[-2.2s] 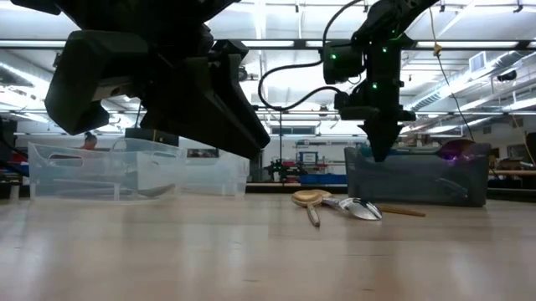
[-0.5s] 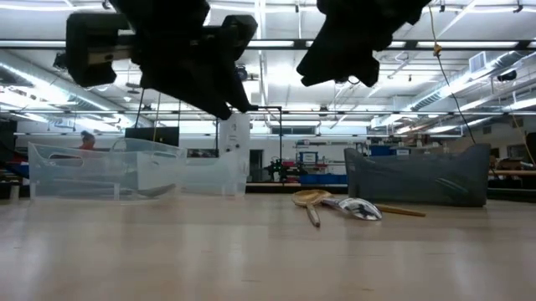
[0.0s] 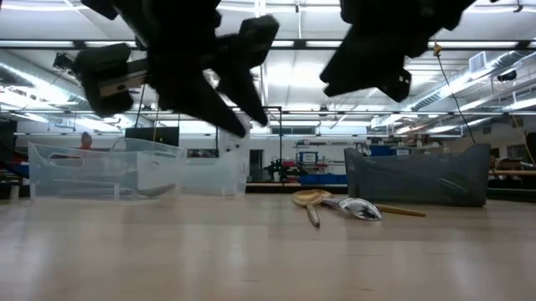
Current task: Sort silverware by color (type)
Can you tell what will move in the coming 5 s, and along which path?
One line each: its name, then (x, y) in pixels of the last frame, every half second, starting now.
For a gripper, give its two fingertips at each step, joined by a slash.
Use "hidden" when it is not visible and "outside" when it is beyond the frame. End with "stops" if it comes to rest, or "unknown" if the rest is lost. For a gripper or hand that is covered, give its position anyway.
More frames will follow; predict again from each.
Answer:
wooden spoon: (310, 205) (310, 205) (310, 205) (310, 205) (309, 205) (304, 202) (294, 194) (294, 154) (301, 91) (309, 28) (303, 9)
robot's left gripper: (266, 125)/(246, 136) (283, 123)/(267, 131) (307, 157)/(296, 165) (320, 148)/(309, 153) (321, 186)/(306, 191) (310, 212)/(290, 217) (292, 220)/(289, 221) (325, 181)/(324, 181) (307, 143)/(306, 143) outside outside
robot's right gripper: (319, 79)/(323, 93) (336, 90)/(341, 104) (364, 126)/(370, 135) (379, 131)/(383, 139) (393, 94)/(396, 104) (386, 91)/(390, 102) (389, 90)/(392, 102) (392, 91)/(394, 102) (377, 63)/(378, 74) (345, 25)/(345, 34) (337, 22)/(339, 27)

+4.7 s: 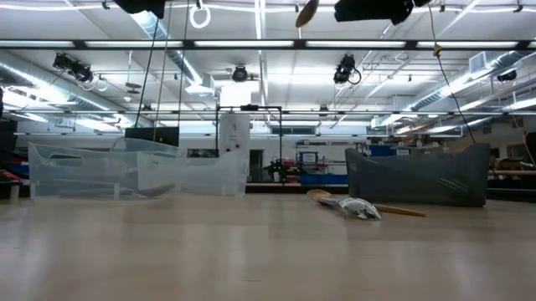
wooden spoon: (312, 3) (286, 23) (244, 62) (219, 102) (212, 106) (215, 116) (219, 131) (211, 137) (200, 141) (192, 155) (187, 183)
clear plastic bin: (106, 171) (106, 171) (106, 171) (106, 171) (106, 171) (96, 171) (83, 171) stops
robot's left gripper: outside outside (247, 59)/(247, 59) (218, 93)/(219, 93) (211, 106)/(211, 106) (212, 114)/(213, 115) (213, 138)/(213, 139) (214, 127)/(214, 128) (198, 136)/(198, 136) (194, 155)/(193, 156) (198, 156)/(192, 161)
robot's right gripper: (338, 16)/(337, 23) (337, 23)/(339, 27) (329, 30)/(332, 36) (319, 40)/(321, 47) (328, 27)/(325, 35) (343, 36)/(337, 43) (338, 42)/(334, 49) (332, 46)/(331, 53) (326, 43)/(326, 50) stops

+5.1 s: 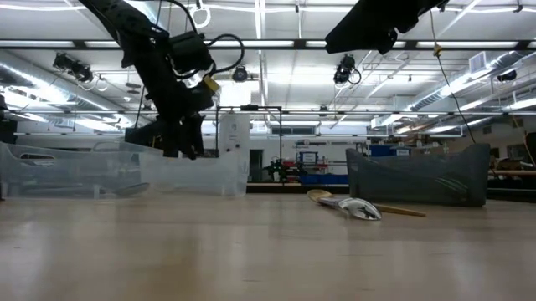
metal spoon with lilac handle: (351, 207) (351, 207) (351, 207) (351, 207) (351, 207) (351, 207) (344, 207) (363, 212) (371, 215) stops
robot's left gripper: (201, 154)/(193, 159) (230, 111)/(229, 114) (236, 97)/(235, 96) (224, 83)/(221, 75) (202, 69)/(194, 57) (169, 60)/(153, 43) (132, 40)/(104, 17) (130, 44)/(102, 22) (169, 65)/(152, 55) (178, 81)/(156, 70) (180, 78)/(159, 67)
robot's right gripper: (327, 44)/(327, 52) (326, 40)/(325, 48) (344, 68)/(345, 77) (367, 146)/(369, 150) (363, 187)/(366, 186) (361, 203)/(366, 200) (372, 217)/(374, 215) (384, 202)/(385, 202) (366, 183)/(367, 182) (346, 188)/(347, 187) (349, 200)/(349, 199)

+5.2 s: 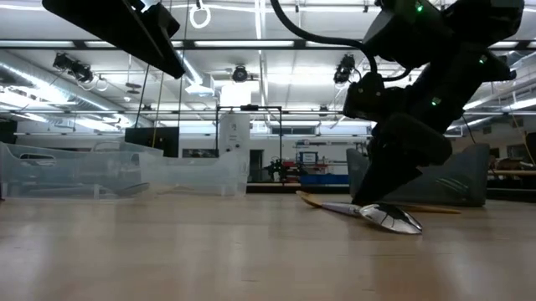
wooden spoon: (373, 205) (373, 205) (348, 191) (333, 174) (319, 156) (307, 142) (303, 140) (298, 138) (286, 133) (267, 128) (243, 97)
robot's left gripper: (181, 76)/(161, 64) (204, 80)/(188, 75) (256, 130)/(253, 143) (267, 131)/(260, 151) (271, 128)/(262, 150) (273, 128)/(266, 145) (270, 131)/(263, 146) (269, 133)/(264, 143) (267, 137)/(267, 139) (245, 132)/(244, 134) (226, 105)/(225, 106)
robot's right gripper: (354, 206)/(354, 204) (359, 207)/(359, 207) (333, 189)/(334, 189) (307, 174)/(307, 174) (278, 143)/(278, 144) (271, 133)/(271, 134) (271, 132)/(271, 133) (267, 129)/(267, 130) (263, 121)/(268, 132) (277, 92)/(281, 110) (291, 82)/(294, 98)

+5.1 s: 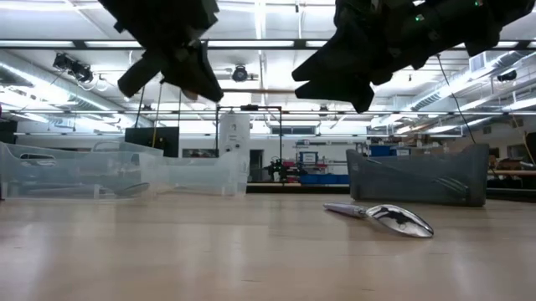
wooden spoon: (239, 91) (222, 100) (207, 110) (199, 128) (193, 146) (192, 162) (191, 186) stops
robot's left gripper: (222, 99)/(221, 101) (199, 84)/(198, 85) (197, 111)/(196, 112) (193, 130)/(191, 130) (195, 148)/(194, 149) (194, 162)/(191, 163) (195, 159)/(188, 164) (216, 118)/(214, 122) (226, 105)/(226, 103) (223, 94)/(221, 88) (209, 91)/(206, 81)
robot's right gripper: (293, 79)/(295, 96) (294, 77)/(296, 93) (294, 78)/(296, 93) (295, 80)/(296, 95) (295, 80)/(297, 95) (295, 81)/(297, 95) (294, 85)/(296, 99) (311, 111)/(316, 119) (347, 125)/(354, 133) (359, 152)/(367, 159) (345, 189)/(358, 187)

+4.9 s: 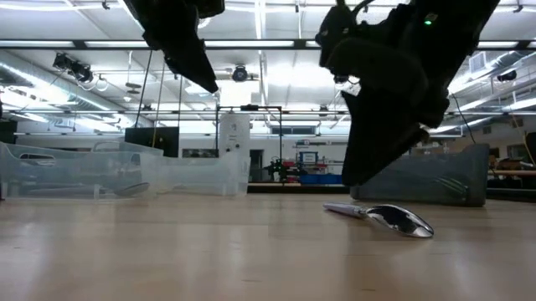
metal spoon with lilac handle: (379, 217) (379, 217) (390, 216) (389, 215) (385, 214) (386, 214) (394, 214) (408, 216) (405, 212) (386, 199) (348, 174)
robot's left gripper: (216, 91)/(214, 82) (185, 95)/(173, 85) (194, 82)/(184, 70) (193, 77)/(181, 64) (192, 79)/(179, 66) (208, 103)/(192, 102) (205, 107)/(190, 105) (203, 107)/(187, 105) (188, 99)/(160, 87) (185, 98)/(153, 86) (217, 115)/(198, 133)
robot's right gripper: (346, 180)/(358, 178) (352, 202)/(366, 196) (355, 221)/(372, 210) (370, 228)/(376, 223) (372, 221)/(372, 219) (371, 203)/(371, 203) (396, 212)/(396, 207) (426, 231)/(423, 224) (417, 234)/(416, 233) (404, 210)/(404, 210) (365, 202)/(365, 202)

